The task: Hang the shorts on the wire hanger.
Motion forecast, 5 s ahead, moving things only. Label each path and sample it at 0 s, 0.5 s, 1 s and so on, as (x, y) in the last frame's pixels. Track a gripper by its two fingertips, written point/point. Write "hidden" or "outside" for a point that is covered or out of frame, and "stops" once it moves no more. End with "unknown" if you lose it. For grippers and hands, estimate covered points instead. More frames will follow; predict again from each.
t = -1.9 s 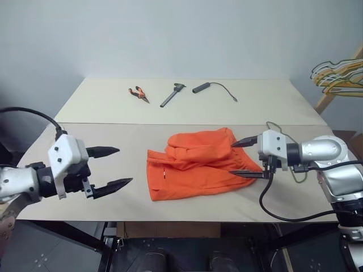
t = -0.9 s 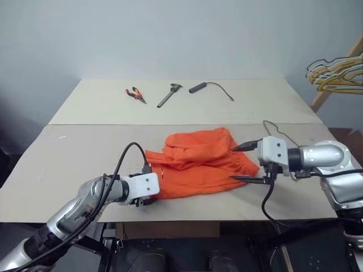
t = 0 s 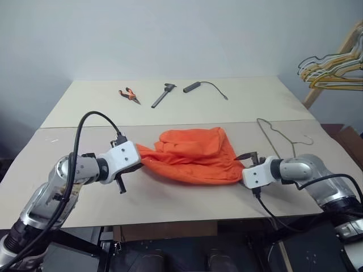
orange shorts: (192, 156) (184, 141) (175, 122) (174, 54) (172, 127) (170, 153) (170, 160) (169, 166) stops
olive wire hanger: (282, 147) (279, 146) (276, 146) (271, 140) (248, 135) (248, 135) (255, 136) (260, 138) (253, 123) (246, 109) (232, 100)
left gripper: (142, 161)/(143, 164) (139, 128)/(140, 130) (135, 87)/(136, 90) (117, 22)/(118, 24) (123, 153)/(124, 156) (131, 168)/(135, 180) (139, 144)/(146, 168) (147, 126)/(157, 159) (145, 118)/(157, 150) (143, 110)/(156, 140) (142, 105)/(155, 132)
right gripper: (234, 159)/(238, 179) (225, 130)/(228, 141) (216, 90)/(216, 94) (226, 53)/(226, 56) (220, 135)/(221, 138) (230, 154)/(234, 160) (247, 152)/(253, 161) (264, 152)/(268, 159) (265, 142)/(268, 147) (266, 132)/(268, 136) (261, 118)/(262, 121)

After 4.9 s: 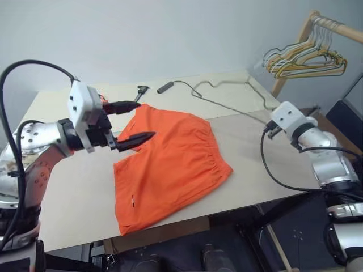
olive wire hanger: (241, 97) (201, 108) (189, 103) (184, 104) (180, 120) (183, 134) (186, 133) (192, 133) (241, 147) (262, 158) (257, 152)
left gripper: (141, 104)/(156, 133) (146, 112)/(156, 132) (161, 133)/(167, 146) (160, 137)/(160, 139) (150, 143)/(150, 146) (148, 150)/(149, 153) (150, 147)/(151, 153) (151, 139)/(152, 153) (145, 137)/(147, 161) (146, 141)/(148, 170) (144, 144)/(147, 174)
right gripper: (267, 124)/(268, 126) (243, 99)/(243, 102) (233, 91)/(232, 94) (232, 94)/(230, 102) (233, 115)/(230, 139) (221, 134)/(223, 155) (211, 145)/(211, 156) (216, 157)/(216, 159) (251, 175)/(251, 177) (263, 187)/(264, 188) (259, 180)/(260, 182)

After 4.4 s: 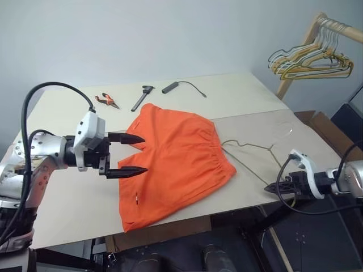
orange shorts: (171, 165) (173, 164) (176, 164) (178, 165) (177, 173) (173, 171) (171, 170) (173, 165) (172, 155) (164, 153) (156, 162)
olive wire hanger: (263, 159) (258, 153) (253, 147) (245, 150) (246, 165) (239, 150) (233, 147) (229, 141) (215, 121) (193, 107) (184, 115)
left gripper: (146, 141)/(149, 169) (145, 144)/(147, 173) (144, 147)/(146, 176) (141, 150)/(143, 181) (136, 155)/(138, 187) (140, 153)/(141, 186) (140, 155)/(141, 187) (141, 155)/(141, 187) (138, 139)/(139, 172) (135, 122)/(136, 150) (138, 132)/(139, 149)
right gripper: (264, 188)/(265, 190) (260, 181)/(261, 183) (256, 175)/(257, 176) (249, 179)/(250, 181) (253, 197)/(254, 199) (240, 177)/(241, 179) (235, 173)/(235, 175) (231, 165)/(232, 168) (223, 144)/(224, 146) (213, 130)/(213, 132) (207, 136)/(207, 139)

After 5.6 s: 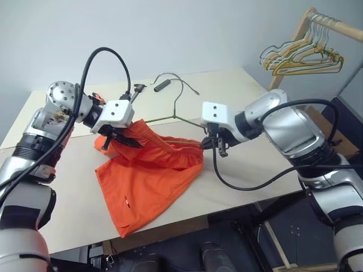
orange shorts: (146, 173) (144, 172) (142, 171) (140, 169) (141, 169) (150, 169) (163, 170) (165, 171) (168, 174) (169, 176) (169, 178)
olive wire hanger: (173, 125) (167, 120) (161, 115) (159, 107) (158, 106) (156, 112) (157, 117) (160, 120) (157, 138) (163, 144) (169, 141)
left gripper: (142, 144)/(142, 147) (140, 142)/(140, 145) (136, 140)/(136, 143) (135, 134)/(136, 137) (134, 134)/(135, 137) (132, 139)/(132, 142) (132, 144)/(133, 146) (135, 143)/(136, 146) (130, 153)/(130, 156) (135, 155)/(136, 158) (142, 152)/(142, 154)
right gripper: (201, 144)/(201, 147) (235, 126)/(227, 135) (277, 103)/(259, 120) (217, 147)/(205, 155) (194, 149)/(189, 153) (196, 146)/(196, 148) (212, 143)/(212, 145) (213, 147)/(213, 149) (217, 146)/(217, 149) (218, 144)/(215, 152) (217, 134)/(209, 152)

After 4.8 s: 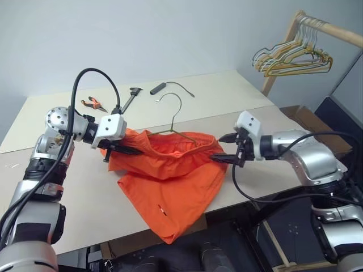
orange shorts: (169, 177) (168, 178) (164, 179) (164, 179) (164, 179) (165, 179) (165, 178) (162, 177) stops
olive wire hanger: (170, 140) (168, 143) (168, 143) (168, 145) (169, 146) (172, 147) (173, 146) (172, 146) (174, 144) (175, 147) (178, 152)
left gripper: (142, 151)/(143, 154) (141, 153)/(142, 156) (141, 151)/(142, 154) (141, 147)/(141, 155) (138, 132)/(134, 157) (124, 140)/(123, 155) (122, 144)/(122, 149) (116, 141)/(116, 144) (118, 136)/(119, 154) (114, 137)/(114, 147) (109, 132)/(109, 135)
right gripper: (218, 140)/(209, 157) (216, 126)/(208, 145) (170, 127)/(164, 146) (163, 137)/(163, 139) (163, 139)/(163, 142) (166, 140)/(166, 143) (168, 140)/(168, 142) (167, 139)/(167, 142) (169, 138)/(169, 141) (171, 142)/(171, 145) (175, 147)/(175, 150)

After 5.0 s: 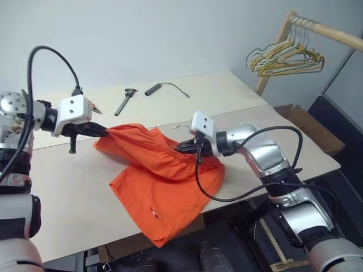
orange shorts: (162, 177) (166, 179) (174, 178) (178, 171) (180, 168) (183, 169) (182, 169) (179, 169) (179, 169) (179, 168) (176, 165)
olive wire hanger: (178, 152) (183, 154) (193, 152) (191, 134) (195, 130) (195, 132) (194, 132) (193, 133) (192, 133) (190, 132) (184, 127)
left gripper: (109, 132)/(109, 135) (103, 138)/(103, 141) (102, 147)/(102, 150) (111, 150)/(110, 153) (108, 145)/(108, 148) (134, 130)/(132, 150) (149, 126)/(147, 154) (160, 126)/(159, 150) (161, 131)/(160, 149) (156, 140)/(156, 146) (150, 139)/(150, 142)
right gripper: (175, 147)/(175, 150) (181, 148)/(181, 151) (191, 147)/(191, 150) (186, 128)/(186, 131) (190, 124)/(191, 127) (190, 126)/(190, 129) (190, 126)/(190, 130) (188, 128)/(188, 131) (187, 127)/(188, 132) (186, 124)/(188, 134) (220, 111)/(216, 132)

